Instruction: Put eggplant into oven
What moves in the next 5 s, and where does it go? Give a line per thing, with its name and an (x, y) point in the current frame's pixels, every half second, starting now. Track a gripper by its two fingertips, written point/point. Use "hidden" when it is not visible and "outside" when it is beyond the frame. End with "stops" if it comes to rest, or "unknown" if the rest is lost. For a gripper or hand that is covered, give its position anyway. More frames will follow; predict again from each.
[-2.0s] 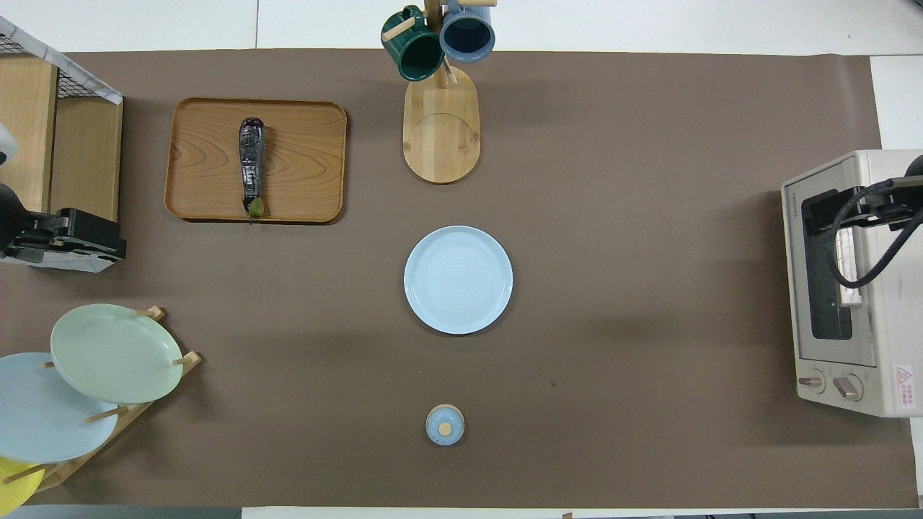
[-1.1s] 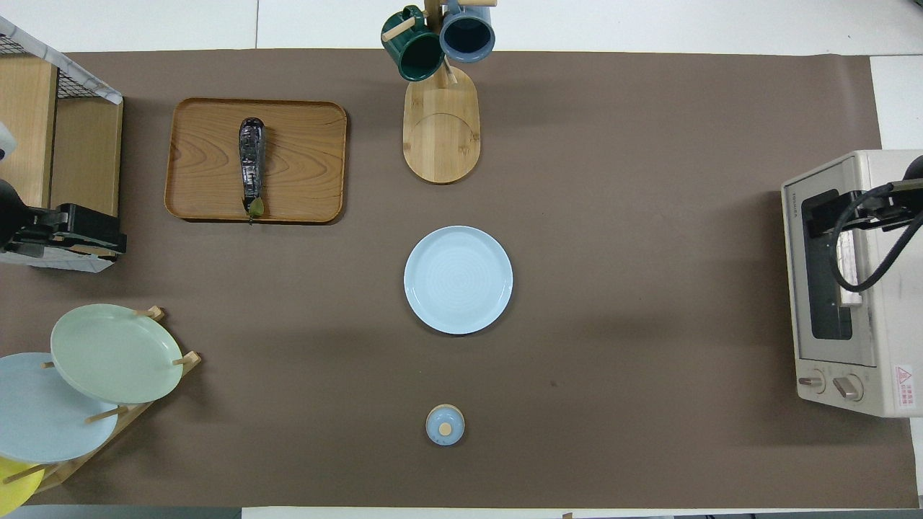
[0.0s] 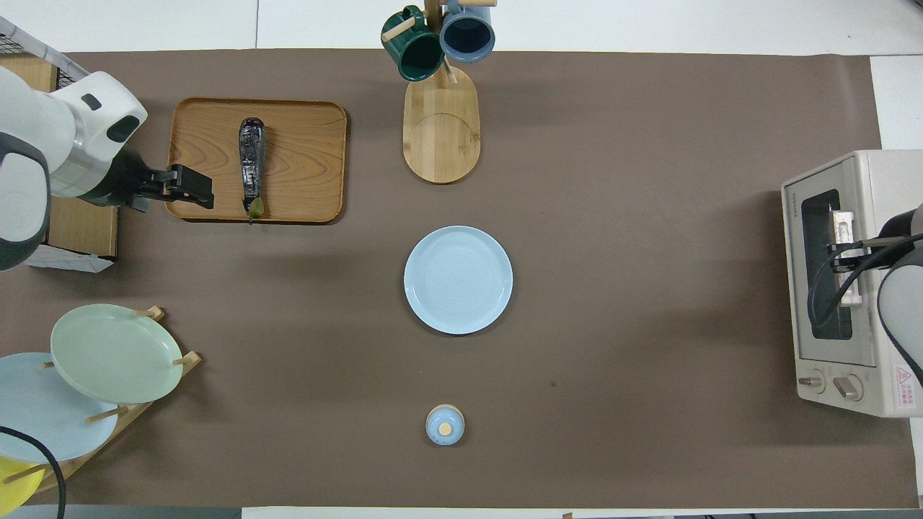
dark purple eggplant: (252, 167) (252, 167) (252, 167) (252, 167) (252, 167) (253, 167) (258, 167) (249, 174) (240, 195) (326, 241) (433, 291)
toaster oven door: (829, 264) (829, 264) (817, 264) (779, 266) (757, 268) (747, 271) stops
robot's left gripper: (204, 199)/(143, 203) (243, 187)/(190, 190) (267, 185)/(218, 188) (281, 184)/(234, 186) (278, 183)/(231, 182) (278, 186)/(235, 185) (262, 185)/(248, 185) (255, 191)/(240, 191) (242, 220)/(226, 220) (373, 271)/(356, 273) (458, 320)/(443, 321)
robot's right gripper: (840, 264)/(839, 264) (843, 269)/(842, 269) (827, 270)/(827, 270) (741, 273)/(741, 273) (710, 274)/(709, 274) (688, 275)/(687, 275) (673, 276)/(673, 276) (668, 272)/(668, 272) (657, 263)/(642, 264) (667, 260)/(636, 263) (668, 259)/(635, 262)

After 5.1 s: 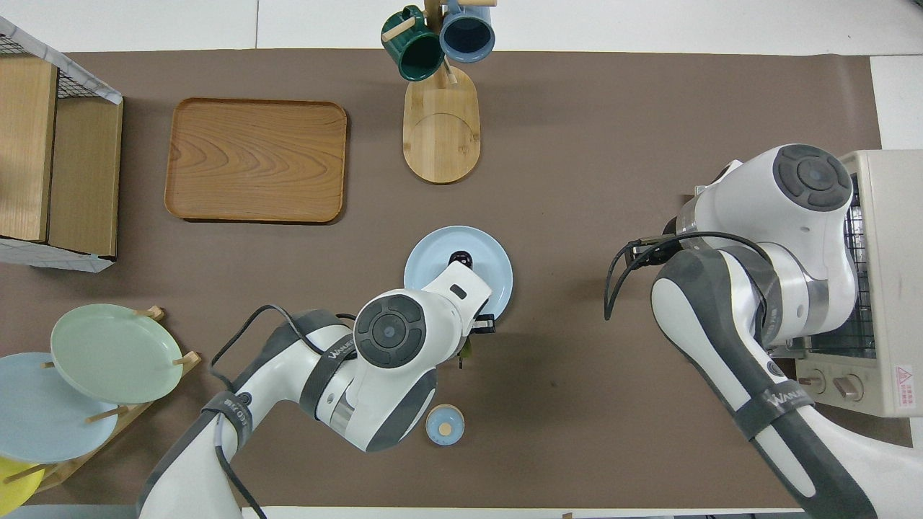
dark purple eggplant: (461, 304) (464, 302) (463, 301) (461, 300) (461, 300) (461, 300) (467, 298) (529, 291) (635, 283) hidden hidden
light blue plate: (459, 280) (459, 280) (459, 280) (459, 280) (459, 280) (459, 280) (463, 278) (525, 273) (633, 268) hidden (809, 267)
robot's left gripper: (467, 321)/(452, 323) (476, 316)/(444, 319) (474, 308)/(423, 314) (356, 253)/(304, 258) (257, 231)/(207, 233) (204, 224)/(153, 225) (154, 218)/(93, 221) (137, 222)/(64, 224) (130, 235)/(54, 237) stops
robot's right gripper: (668, 259)/(635, 262) (668, 259)/(634, 262) (605, 264)/(571, 269) (554, 277)/(519, 281) (404, 298)/(374, 307) (415, 288)/(390, 298) (411, 299)/(406, 301) (442, 288)/(440, 289) (592, 280)/(590, 280) (736, 275)/(734, 276) (766, 284)/(764, 285)

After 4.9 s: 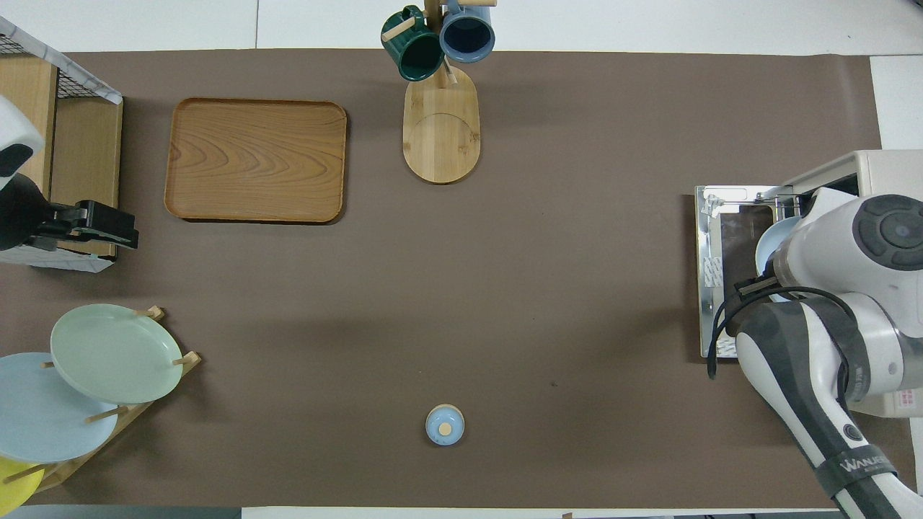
light blue plate: (808, 267) (820, 267) hidden hidden (847, 272) (847, 272) hidden hidden (857, 272) stops
toaster oven door: (747, 271) (747, 271) (747, 271) (747, 271) (747, 271) (749, 271) (776, 265) (818, 264) (829, 264) stops
robot's left gripper: (128, 237)/(52, 240) (121, 238)/(42, 241) (115, 249)/(35, 251) (119, 274)/(39, 276) (122, 276)/(41, 278) (129, 276)/(50, 278) (129, 276)/(50, 277) (126, 276)/(47, 277) (123, 275)/(45, 277) stops
robot's right gripper: (765, 283)/(763, 284) (785, 293)/(776, 296) (736, 273)/(716, 281) (671, 271)/(670, 271) (689, 269)/(688, 269) (691, 269)/(691, 269) (748, 260)/(747, 260) (840, 256)/(839, 256) (866, 226)/(834, 242) (874, 232)/(797, 250) (877, 237)/(799, 249)

